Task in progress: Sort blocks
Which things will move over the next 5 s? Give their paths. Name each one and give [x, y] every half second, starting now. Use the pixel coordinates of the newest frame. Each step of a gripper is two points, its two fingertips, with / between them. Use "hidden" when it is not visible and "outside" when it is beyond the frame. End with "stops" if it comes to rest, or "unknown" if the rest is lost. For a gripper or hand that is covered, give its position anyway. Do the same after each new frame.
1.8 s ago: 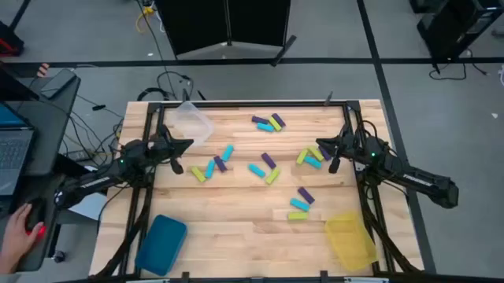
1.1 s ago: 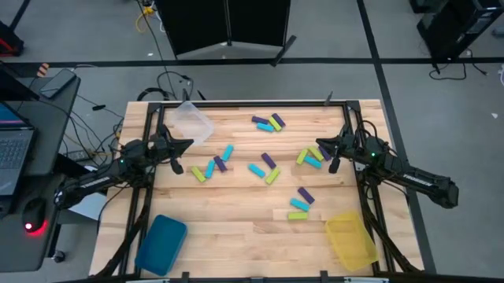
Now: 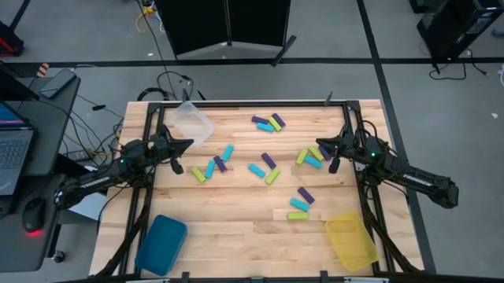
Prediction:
robot's right gripper: [315, 141]/[316, 140] [320, 133]/[321, 132] [315, 137]/[315, 137] [308, 144]/[308, 143] [309, 155]/[310, 153] [313, 166]/[315, 161] [309, 169]/[313, 162] [306, 164]/[310, 156] [306, 162]/[310, 154] [307, 164]/[311, 156] [308, 166]/[312, 158]

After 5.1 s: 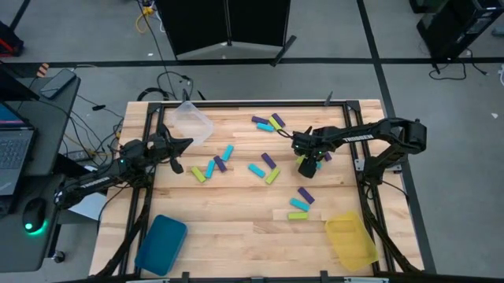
cyan block: [313, 163] [311, 163] [318, 183] hidden hidden hidden hidden hidden [343, 227] stops
robot's left gripper: [193, 140]/[193, 141] [193, 140]/[193, 141] [193, 140]/[193, 141] [193, 140]/[193, 141] [193, 140]/[193, 141] [194, 142]/[194, 142] [195, 144]/[195, 144] [201, 151]/[201, 152] [207, 151]/[207, 152] [206, 171]/[206, 171] [196, 180]/[195, 184]
robot's right gripper: [308, 166]/[311, 159] [308, 164]/[310, 160] [307, 183]/[308, 178] [342, 225]/[343, 219] [340, 229]/[339, 222] [343, 228]/[343, 218] [332, 204]/[332, 201] [280, 183]/[280, 183] [271, 169]/[271, 169] [277, 167]/[277, 167] [282, 166]/[282, 166]

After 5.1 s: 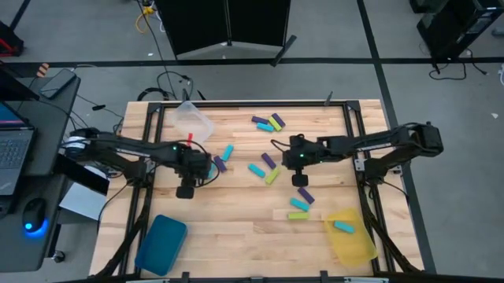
lime green block: [198, 175] hidden hidden hidden hidden hidden [192, 126] hidden hidden hidden hidden
robot's left gripper: [196, 177]/[195, 183] [200, 171]/[196, 181] [199, 173]/[194, 182] [197, 176]/[195, 180] [203, 159]/[204, 164] [188, 125]/[191, 129] [190, 121]/[193, 124] [195, 116]/[200, 123] [213, 114]/[217, 122] [233, 131]/[235, 141] [236, 140]/[237, 150]
robot's right gripper: [283, 165]/[283, 165] [288, 164]/[288, 164] [288, 168]/[288, 167] [288, 167]/[288, 167] [288, 167]/[288, 167] [284, 166]/[284, 166] [284, 164]/[284, 164] [284, 164]/[284, 163] [282, 164]/[283, 161] [274, 166]/[278, 160] [270, 164]/[276, 157]

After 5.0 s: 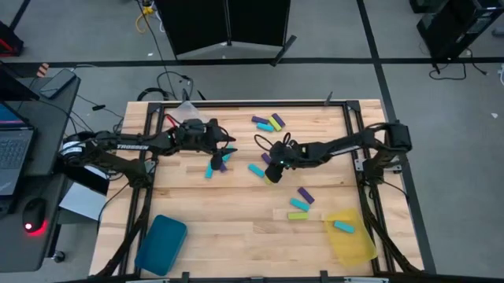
purple block: [269, 160] [269, 160] [266, 158] [261, 156] [256, 156] [252, 156] [249, 155] [249, 154] [249, 155] [241, 159] [225, 168]
robot's left gripper: [236, 140]/[237, 150] [236, 141]/[238, 150] [236, 142]/[238, 150] [237, 147]/[240, 152] [242, 148]/[245, 152] [242, 149]/[245, 153] [244, 155]/[246, 159] [247, 154]/[248, 157] [247, 155]/[247, 156] [243, 152]/[243, 154] [223, 154]/[223, 157]
robot's right gripper: [270, 164]/[276, 157] [270, 167]/[276, 160] [272, 164]/[274, 159] [260, 162]/[262, 157] [256, 161]/[257, 156] [256, 160]/[257, 155] [254, 159]/[256, 153] [254, 158]/[256, 153] [254, 159]/[256, 153] [257, 157]/[261, 144] [268, 158]/[268, 157]

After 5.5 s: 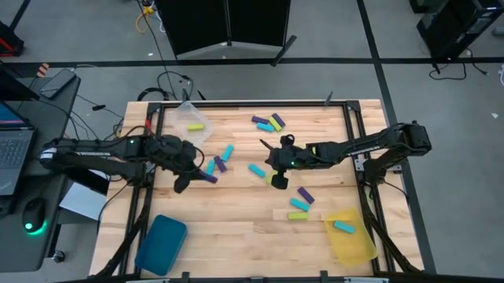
purple block: [208, 178] hidden hidden hidden hidden hidden hidden hidden hidden hidden [169, 237]
robot's left gripper: [203, 175]/[203, 178] [171, 195]/[172, 198] [164, 213]/[165, 216] [162, 224]/[161, 227] [173, 223]/[173, 227] [173, 224]/[172, 227] [164, 229]/[163, 232] [164, 233]/[163, 236] [165, 230]/[162, 238] [167, 222]/[166, 224] [205, 204]/[205, 204]

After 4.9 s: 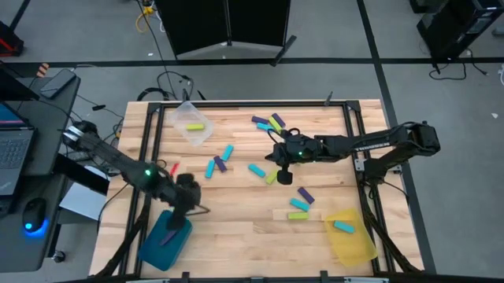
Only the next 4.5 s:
lime green block: [300, 156] hidden hidden hidden hidden hidden hidden [296, 156] [277, 156] [261, 156]
robot's left gripper: [195, 208]/[195, 208] [230, 190]/[230, 190] [235, 167]/[235, 167] [233, 152]/[233, 152] [235, 150]/[235, 150] [236, 149]/[237, 149] [237, 148]/[237, 148] [237, 148]/[237, 148] [237, 148]/[237, 148] [236, 151]/[238, 153]
robot's right gripper: [266, 159]/[266, 159] [268, 168]/[268, 168] [279, 177]/[280, 175] [279, 171]/[280, 165] [275, 174]/[276, 167] [293, 184]/[297, 174] [296, 156]/[306, 153] [296, 159]/[305, 156] [286, 159]/[289, 155] [260, 160]/[261, 154]

